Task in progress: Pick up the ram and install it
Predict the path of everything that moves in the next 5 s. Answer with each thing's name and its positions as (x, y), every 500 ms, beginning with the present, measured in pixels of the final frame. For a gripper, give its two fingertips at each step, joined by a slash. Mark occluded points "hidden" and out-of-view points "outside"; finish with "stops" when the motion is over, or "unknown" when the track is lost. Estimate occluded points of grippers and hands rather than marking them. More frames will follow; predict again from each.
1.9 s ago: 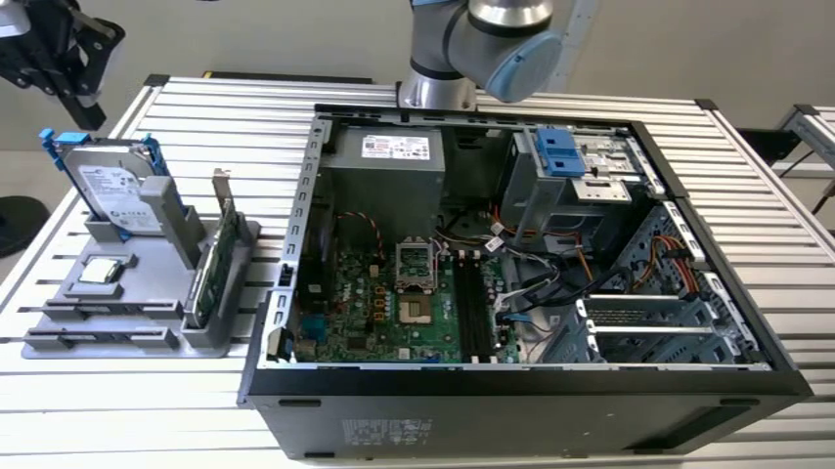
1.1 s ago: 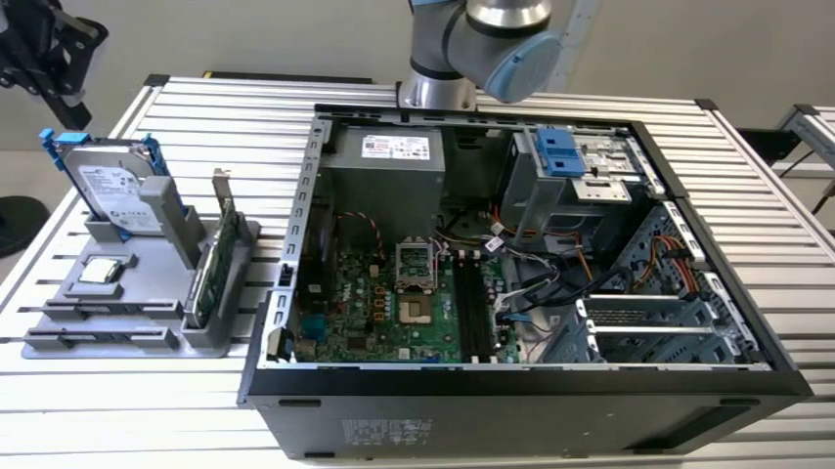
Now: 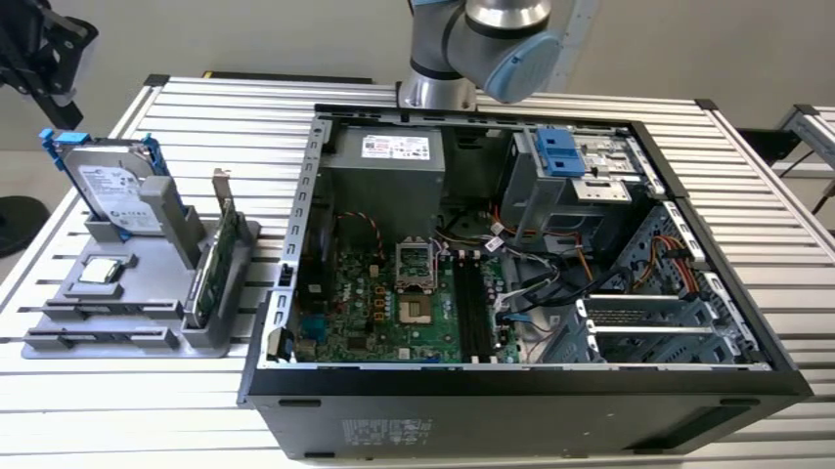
gripper: (73, 123)/(73, 123) (72, 124)/(72, 124) (70, 126)/(70, 126) (69, 128)/(69, 128) (67, 130)/(67, 130) (65, 131)/(65, 131) (64, 133)/(64, 133) (63, 135)/(63, 135) stops

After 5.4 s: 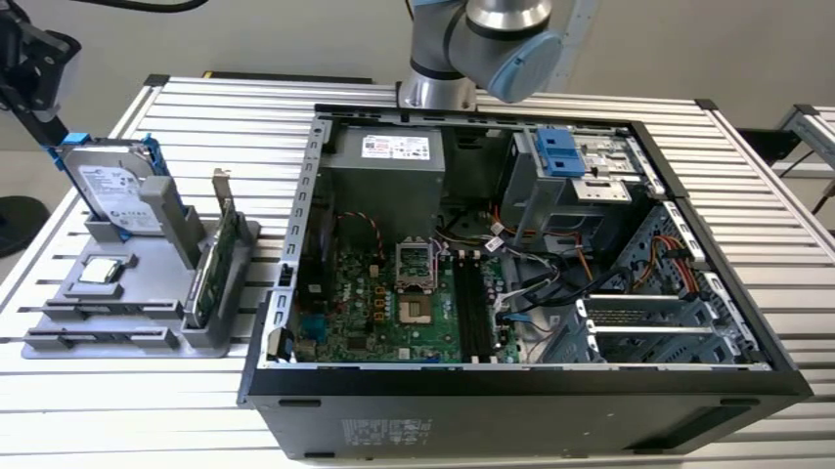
gripper: (57, 140)/(57, 140) (55, 142)/(55, 142) (53, 144)/(53, 144) (51, 147)/(51, 147) (48, 149)/(48, 149) (46, 152)/(46, 152) (44, 154)/(44, 154) (42, 156)/(42, 156) (40, 158)/(40, 158) stops

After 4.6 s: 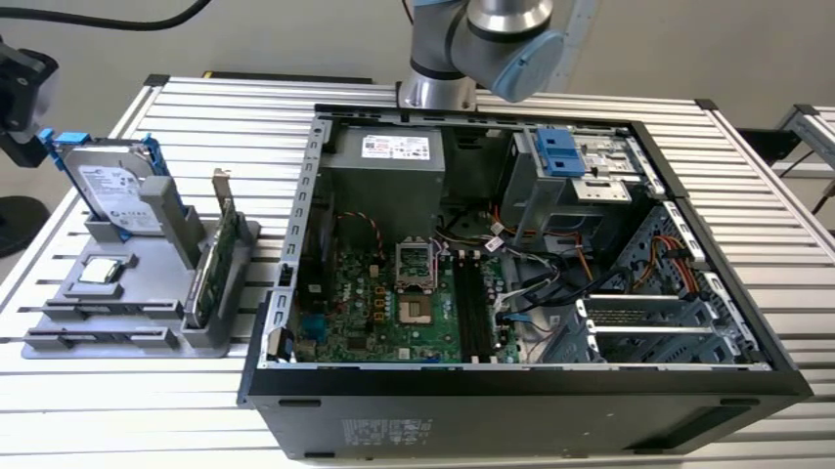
gripper: (37, 160)/(37, 160) (35, 162)/(35, 162) (33, 164)/(33, 164) (31, 166)/(31, 166) (29, 168)/(29, 168) (23, 175)/(23, 175) (20, 179)/(20, 179) (16, 184)/(16, 184) (12, 188)/(12, 188) (9, 192)/(9, 192) (6, 196)/(6, 196)

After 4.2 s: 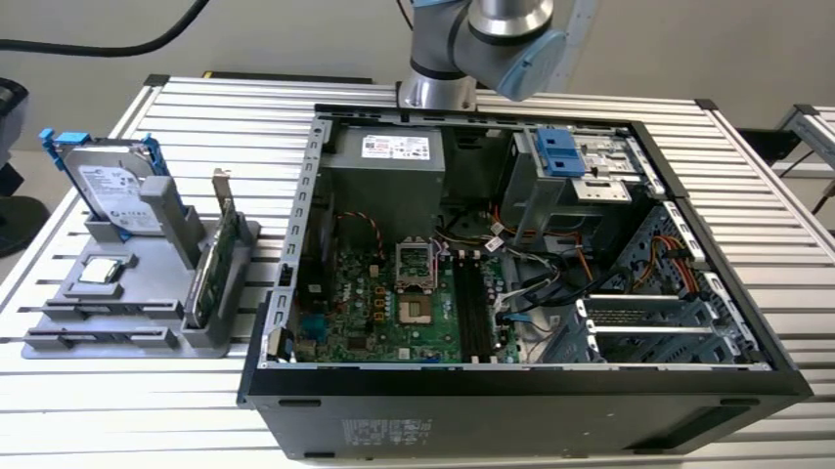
gripper: (11, 189)/(11, 189) (8, 193)/(8, 193) (5, 197)/(5, 197) (2, 200)/(2, 200) outside outside outside stops

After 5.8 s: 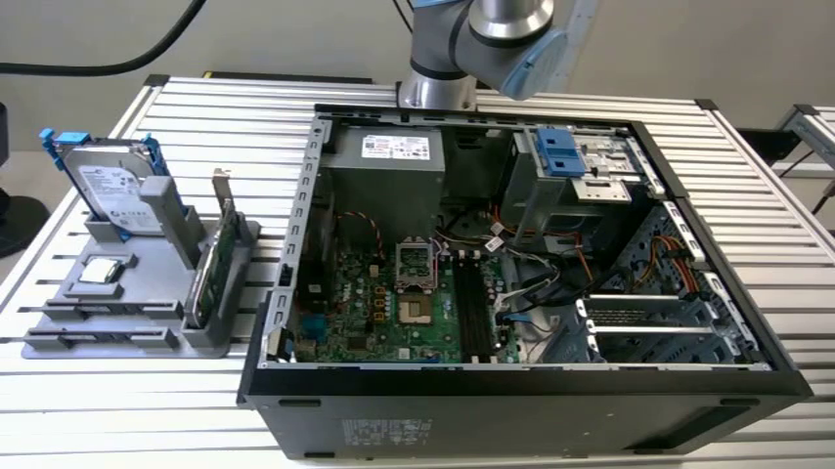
gripper: (39, 201)/outside (39, 201)/outside (39, 201)/outside (38, 203)/outside (36, 206)/outside (33, 209)/outside (31, 212)/outside (29, 215)/outside (27, 217)/outside stops

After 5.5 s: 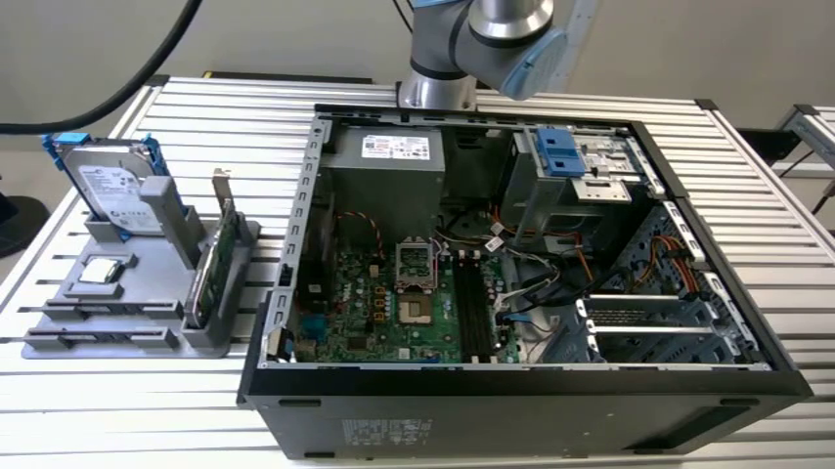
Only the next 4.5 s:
gripper: (20, 223)/outside (17, 225)/outside (14, 227)/outside (11, 229)/outside (9, 231)/outside (6, 232)/outside (3, 234)/outside (0, 236)/outside stops

